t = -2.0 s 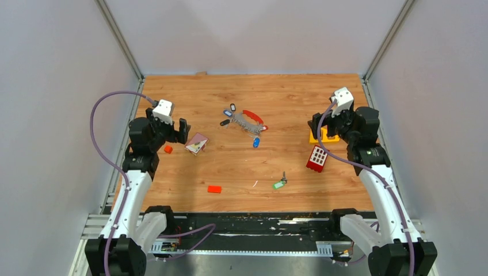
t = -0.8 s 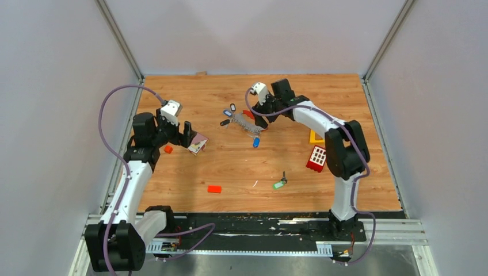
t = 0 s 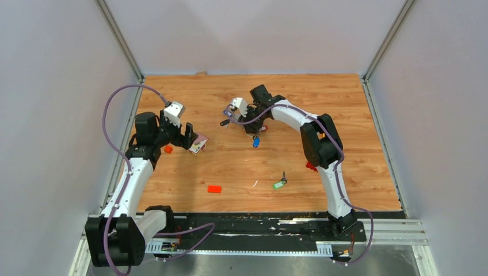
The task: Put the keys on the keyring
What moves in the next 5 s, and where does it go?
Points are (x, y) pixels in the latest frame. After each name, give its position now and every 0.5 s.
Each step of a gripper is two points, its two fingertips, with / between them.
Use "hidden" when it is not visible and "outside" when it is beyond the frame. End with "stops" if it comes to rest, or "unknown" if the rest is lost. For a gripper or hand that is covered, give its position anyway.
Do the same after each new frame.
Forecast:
keyring bunch with red handle: (246, 124) (246, 124) (248, 126) (248, 132) (247, 140) (246, 147) (248, 149) (247, 150) (246, 150) (246, 154) (245, 156)
robot's left gripper: (182, 127)/(197, 135) (182, 127)/(198, 135) (184, 127)/(199, 136) (208, 117)/(215, 124) (238, 117)/(239, 120) (243, 127)/(244, 130) (245, 133)/(246, 138) (245, 136)/(245, 137) (245, 137)/(245, 137) (244, 141)/(244, 141) (244, 145)/(244, 145)
robot's right gripper: (248, 132)/(250, 127) (248, 130)/(248, 129) (249, 132)/(249, 132) (248, 125)/(248, 125) (245, 127)/(245, 126) (246, 134)/(246, 134) (247, 136)/(247, 136) (247, 137)/(247, 137) (247, 137)/(247, 137) (247, 140)/(247, 137) (246, 142)/(246, 139)

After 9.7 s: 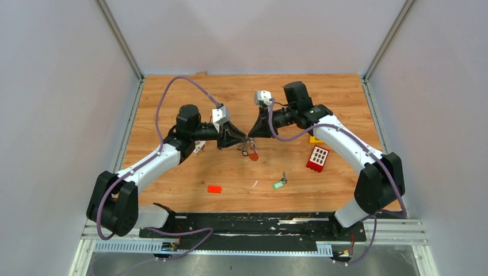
keyring bunch with red handle: (248, 149) (248, 151) (248, 150) (246, 146) (244, 140) (242, 142) (237, 158) (238, 163) (239, 167) (244, 165) (248, 165)
robot's left gripper: (246, 136)/(247, 140) (247, 138)/(247, 140) (247, 138)/(247, 138) (246, 128)/(246, 128) (241, 129)/(241, 129) (241, 128)/(241, 128) (237, 148)/(237, 148) (235, 161)/(235, 161) (237, 163)/(237, 163) (244, 155)/(244, 155) (247, 153)/(247, 153)
robot's right gripper: (248, 136)/(248, 135) (249, 137)/(249, 137) (249, 137)/(249, 137) (250, 139)/(250, 134) (252, 137)/(252, 132) (256, 136)/(255, 131) (257, 138)/(256, 133) (259, 147)/(259, 142) (255, 153)/(254, 148) (248, 156)/(247, 152) (248, 153)/(248, 149)

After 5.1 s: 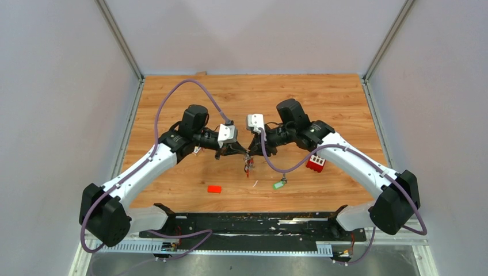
keyring bunch with red handle: (249, 165) (249, 162) (253, 157) (252, 157) (252, 157) (252, 157) (252, 156) (252, 156) (253, 155) (251, 156) (246, 159)
robot's left gripper: (247, 153)/(247, 153) (248, 152)/(248, 152) (249, 145)/(249, 149) (250, 142)/(250, 144) (250, 141)/(250, 143) (249, 146)/(249, 149) (250, 144)/(250, 147) (251, 143)/(251, 144) (252, 143)/(252, 143) (252, 144)/(252, 144) (244, 144)/(244, 144)
robot's right gripper: (249, 153)/(249, 149) (250, 152)/(250, 151) (254, 144)/(254, 143) (253, 144)/(253, 144) (254, 144)/(254, 143) (254, 142)/(254, 142) (254, 142)/(254, 141) (253, 142)/(253, 141) (253, 142)/(254, 141) (254, 143)/(254, 141) (257, 147)/(257, 141)

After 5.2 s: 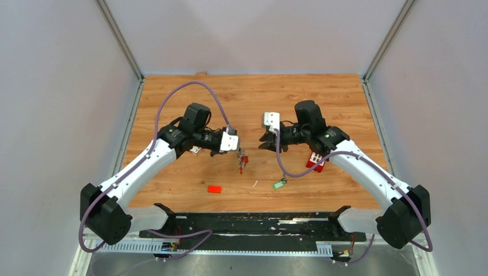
robot's left gripper: (240, 150)/(240, 150) (236, 157)/(236, 157) (236, 158)/(236, 158) stops
robot's right gripper: (259, 146)/(259, 141) (267, 153)/(267, 147) (281, 183)/(281, 176) (281, 186)/(280, 179) (280, 185)/(280, 179) (281, 181)/(281, 179) (282, 180)/(282, 179) (283, 181)/(282, 175) (283, 181)/(282, 174) (283, 182)/(283, 175) (282, 178)/(282, 176)

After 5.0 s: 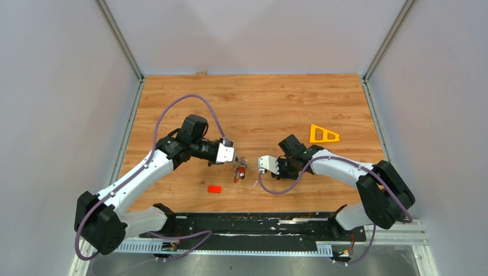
key with green tag: hidden (287, 177) hidden (259, 161) (255, 160) (254, 162) (251, 166) stops
robot's right gripper: (282, 178)/(282, 176) (282, 175)/(282, 174) (268, 166)/(268, 166) (258, 156)/(258, 155) (255, 156)/(255, 155) (255, 158)/(255, 157) (251, 164)/(251, 164) (249, 165)/(249, 164) stops

